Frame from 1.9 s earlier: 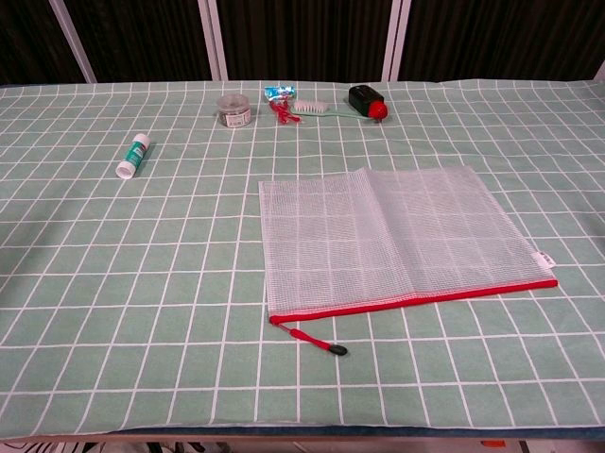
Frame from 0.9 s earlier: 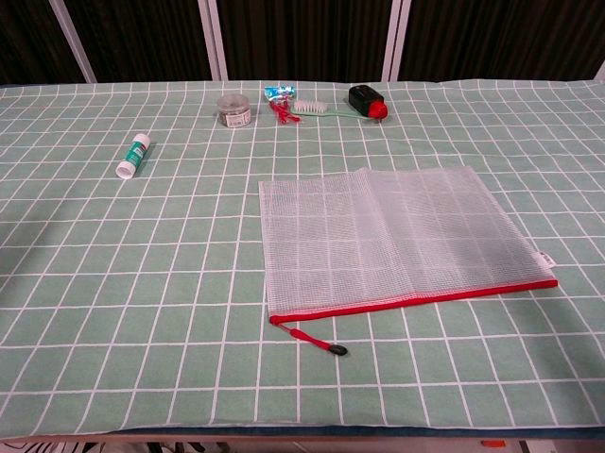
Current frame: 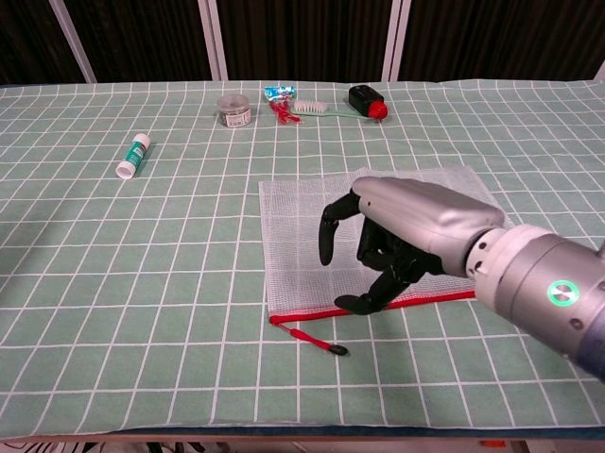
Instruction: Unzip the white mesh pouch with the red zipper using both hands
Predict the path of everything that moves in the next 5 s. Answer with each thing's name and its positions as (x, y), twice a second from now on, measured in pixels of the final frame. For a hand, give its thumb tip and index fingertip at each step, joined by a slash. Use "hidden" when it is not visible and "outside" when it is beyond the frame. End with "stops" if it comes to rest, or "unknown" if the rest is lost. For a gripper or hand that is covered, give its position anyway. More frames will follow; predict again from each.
white mesh pouch with red zipper: (392, 240) (392, 240) (392, 240) (392, 240) (392, 240) (392, 240) (392, 239) (400, 228) (415, 208) (415, 201) (413, 200)
left robot hand: outside outside outside outside outside outside outside outside outside (169, 120)/(210, 55) (226, 128)/(252, 92)
right robot hand: (337, 302)/(325, 262) (305, 332)/(301, 300) (307, 345)/(304, 319) (309, 349)/(307, 327) (312, 348)/(312, 333) (318, 341)/(317, 332) (318, 317)/(315, 309) (312, 215)/(309, 209) (297, 121)/(294, 115) (293, 84)/(289, 78) (296, 80)/(293, 73)

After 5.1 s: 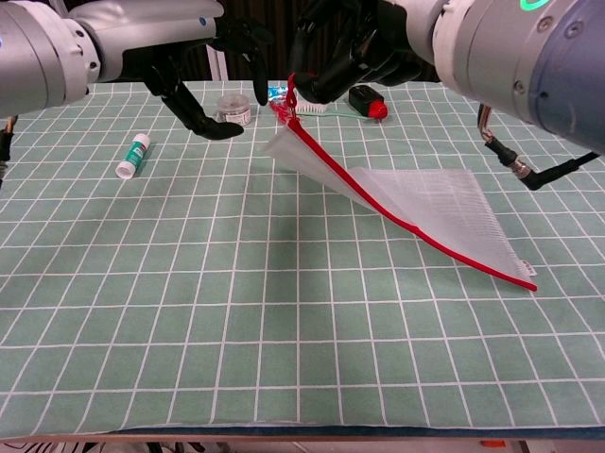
white mesh pouch with red zipper: (412, 200) (412, 200) (413, 200) (413, 199) (405, 182) (382, 150) (362, 114) (354, 93) (346, 83) (350, 83) (354, 93)
left robot hand: (240, 130)/(263, 102) (287, 137)/(301, 109) (301, 132)/(308, 114) (297, 126)/(302, 110) (304, 99)/(308, 83) (316, 46)/(321, 32) (324, 5)/(328, 0) outside outside outside (178, 2)/(189, 0)
right robot hand: (297, 80)/(294, 74) (306, 78)/(303, 72) (315, 75)/(312, 68) (317, 77)/(314, 71) (342, 82)/(340, 75) (371, 87)/(369, 80) (413, 94)/(412, 97) (486, 84)/(484, 106) (561, 60)/(558, 81) (603, 45)/(601, 66) outside

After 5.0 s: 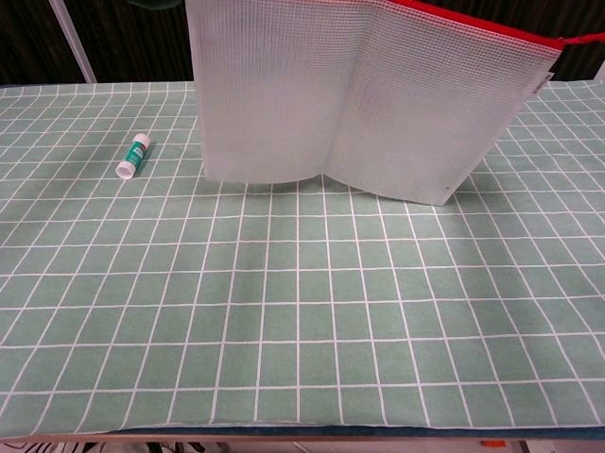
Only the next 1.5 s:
white mesh pouch with red zipper: (354, 93) (326, 146) (350, 268) (359, 317)
left robot hand: (178, 2)/(189, 0) (147, 26)/(165, 0) outside outside

